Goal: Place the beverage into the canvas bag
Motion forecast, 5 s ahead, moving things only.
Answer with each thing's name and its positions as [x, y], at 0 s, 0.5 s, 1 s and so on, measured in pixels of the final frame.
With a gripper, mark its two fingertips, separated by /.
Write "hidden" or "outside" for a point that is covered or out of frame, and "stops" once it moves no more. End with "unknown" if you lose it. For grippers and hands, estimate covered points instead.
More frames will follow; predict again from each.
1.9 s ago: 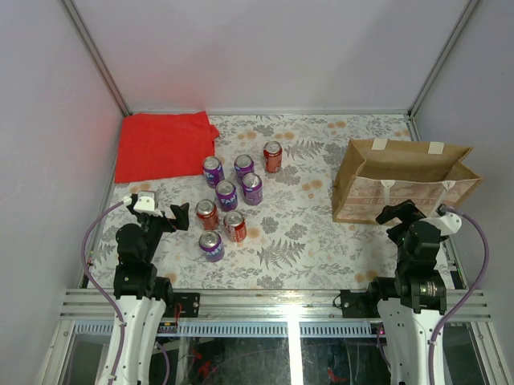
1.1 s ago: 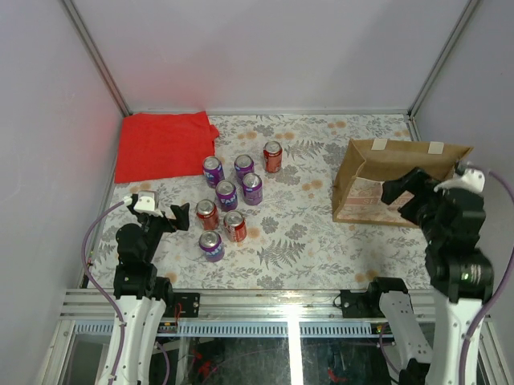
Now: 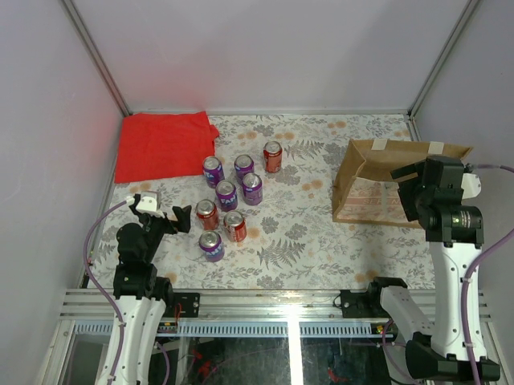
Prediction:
brown canvas bag: [400, 182] [400, 182] [399, 183] [389, 187] [363, 191] [346, 191] [340, 195] [339, 196] [334, 195] [324, 191] [327, 196]
robot's left gripper: [164, 201]/[193, 206] [165, 201]/[194, 206] [159, 193]/[190, 198] [172, 170]/[200, 172] [200, 155]/[224, 161] [250, 146]/[270, 157] [280, 153]/[301, 164] [306, 161]/[327, 173] [326, 177]/[327, 178] [313, 181]/[314, 181] [314, 183]/[315, 184]
robot's right gripper: [394, 172]/[403, 199] [388, 177]/[394, 197] [386, 191]/[386, 191] [377, 194]/[377, 194] [370, 202]/[370, 202] [357, 204]/[357, 204] [351, 208]/[351, 208] [351, 210]/[351, 210] [356, 211]/[357, 211] [355, 195]/[364, 199] [347, 179]/[356, 182]

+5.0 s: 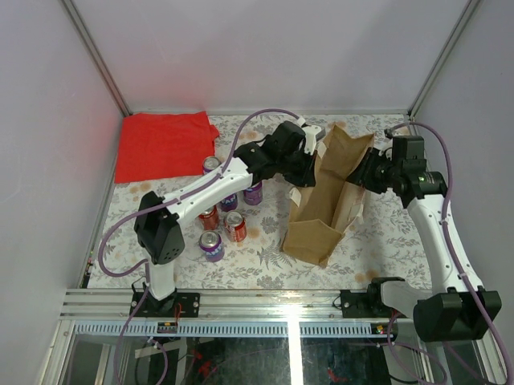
brown canvas bag: [327, 197] [327, 195] [326, 192] [321, 194] [318, 201] [319, 208] [322, 210] [325, 209] stops
robot's left gripper: [314, 184]/[315, 184] [313, 183]/[314, 183] [281, 163]/[282, 164] [258, 165]/[259, 165] [257, 183]/[258, 183] [264, 191]/[265, 191] [259, 196]/[271, 201] [258, 185]/[282, 196] [258, 163]/[285, 176] [231, 111]/[259, 116] [255, 117]/[278, 125]
robot's right gripper: [347, 179]/[356, 182] [351, 191]/[352, 191] [381, 178]/[381, 178] [383, 195]/[383, 195] [384, 197]/[384, 197] [381, 202]/[381, 202] [378, 203]/[384, 204] [370, 192]/[386, 194] [363, 177]/[390, 181] [365, 132]/[395, 140] [365, 123]/[393, 131]

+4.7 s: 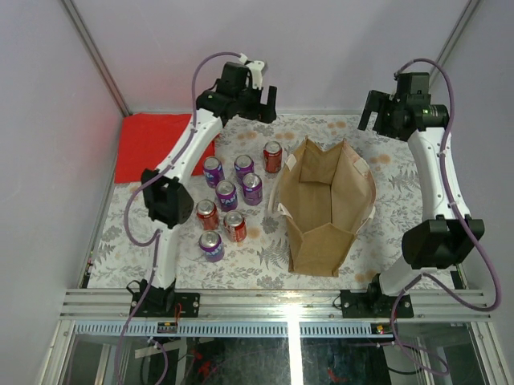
red soda can: [272, 157] [272, 157] [272, 157] [272, 157] [271, 157] [268, 156] [284, 133] [301, 119] [318, 156] [330, 187] [325, 188]
robot's left gripper: [249, 110]/[274, 116] [261, 124]/[283, 133] [264, 135]/[285, 144] [264, 145]/[284, 155] [266, 146]/[280, 154] [263, 145]/[277, 153] [259, 99]/[277, 107] [292, 99]/[308, 112] [324, 147]/[334, 163] [329, 172]/[338, 190] [327, 176]/[335, 193]
robot's right gripper: [362, 127]/[390, 134] [367, 122]/[396, 130] [369, 127]/[397, 136] [371, 128]/[400, 138] [372, 131]/[401, 142] [372, 136]/[401, 147] [370, 136]/[398, 146] [369, 140]/[397, 151] [370, 142]/[398, 153] [367, 148]/[395, 159] [366, 150]/[394, 161]

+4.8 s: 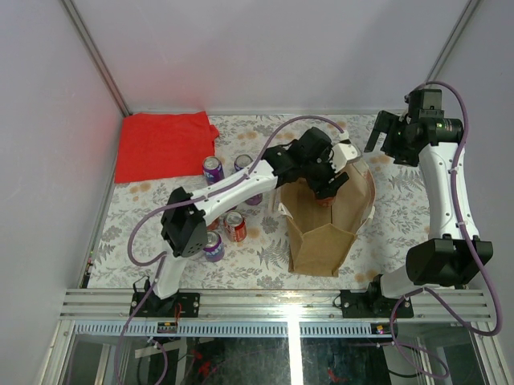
robot's left gripper: [326, 177]/[335, 193] [325, 176]/[334, 192] [325, 173]/[334, 189] [323, 176]/[332, 191] [322, 173]/[333, 187] [320, 166]/[335, 187] [323, 159]/[339, 181] [317, 121]/[339, 141] [217, 83]/[244, 86] [225, 142]/[248, 145] [234, 154]/[258, 157]
robot's right gripper: [367, 150]/[394, 161] [366, 151]/[394, 162] [366, 153]/[394, 164] [366, 154]/[394, 165] [366, 153]/[394, 164] [365, 155]/[392, 167] [363, 159]/[389, 171] [361, 159]/[387, 172] [361, 161]/[387, 173] stops

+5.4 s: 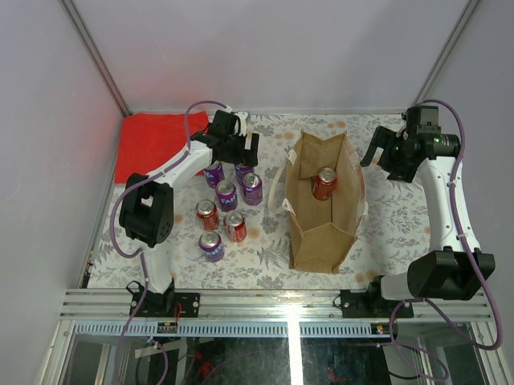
purple soda can: [244, 169] [244, 169] [244, 169] [250, 161] [282, 124] [307, 125] [314, 157] [313, 177] [308, 181] [308, 181] hidden
robot's left gripper: [234, 159]/[258, 163] [235, 162]/[258, 166] [238, 164]/[253, 167] [237, 158]/[254, 161] [265, 102]/[283, 108] [305, 119]/[321, 131] [307, 147]/[320, 161] [309, 167]/[319, 183] [306, 172]/[316, 188] [305, 174]/[315, 189] [304, 177]/[314, 192]
robot's right gripper: [361, 165]/[387, 177] [361, 165]/[387, 177] [361, 166]/[387, 178] [360, 166]/[387, 177] [359, 168]/[385, 180] [358, 172]/[384, 183] [357, 172]/[383, 184] [358, 172]/[384, 183] [359, 158]/[381, 166] [356, 176]/[356, 176] [357, 177]/[357, 177]

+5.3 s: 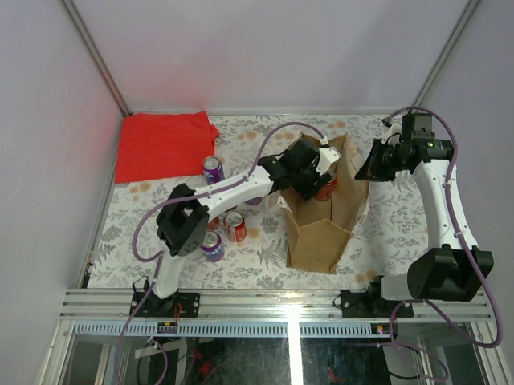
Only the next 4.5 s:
robot's left gripper: [303, 177]/[314, 191] [302, 177]/[315, 190] [301, 178]/[315, 189] [300, 178]/[314, 189] [301, 168]/[321, 184] [311, 148]/[332, 166] [250, 71]/[280, 77] [206, 133]/[230, 133] [202, 146]/[225, 147] [200, 160]/[222, 161]

